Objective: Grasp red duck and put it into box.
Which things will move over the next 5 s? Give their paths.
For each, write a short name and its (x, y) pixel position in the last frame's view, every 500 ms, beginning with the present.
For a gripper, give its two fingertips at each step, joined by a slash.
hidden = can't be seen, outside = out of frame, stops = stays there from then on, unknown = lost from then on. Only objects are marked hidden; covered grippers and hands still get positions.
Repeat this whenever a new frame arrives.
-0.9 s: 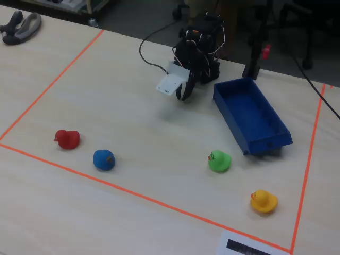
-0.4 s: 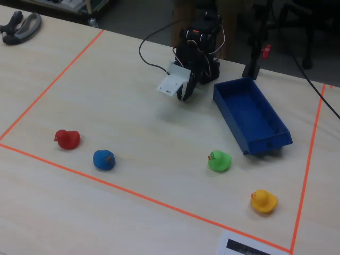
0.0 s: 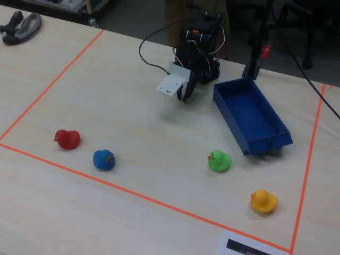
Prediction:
black robot gripper: (180, 99)/(184, 101) (180, 99)/(184, 101) (180, 99)/(184, 101) (180, 99)/(184, 101) (160, 86)/(169, 90) (123, 69)/(136, 77) (75, 74)/(88, 87) (54, 106)/(65, 120) (52, 123)/(61, 135) (53, 128)/(59, 139) (54, 134)/(57, 142)

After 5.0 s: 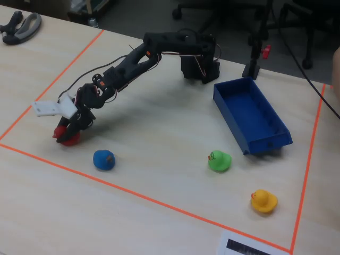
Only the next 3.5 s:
red rubber duck: (67, 136) (144, 107) (221, 78) hidden (256, 101) (235, 103) stops
black robot gripper: (54, 134)/(57, 142) (133, 108)/(139, 115) (212, 83)/(221, 88) (250, 74)/(263, 78) (251, 106)/(265, 108) (220, 109)/(230, 110) (188, 100)/(194, 100) (175, 101)/(180, 101)

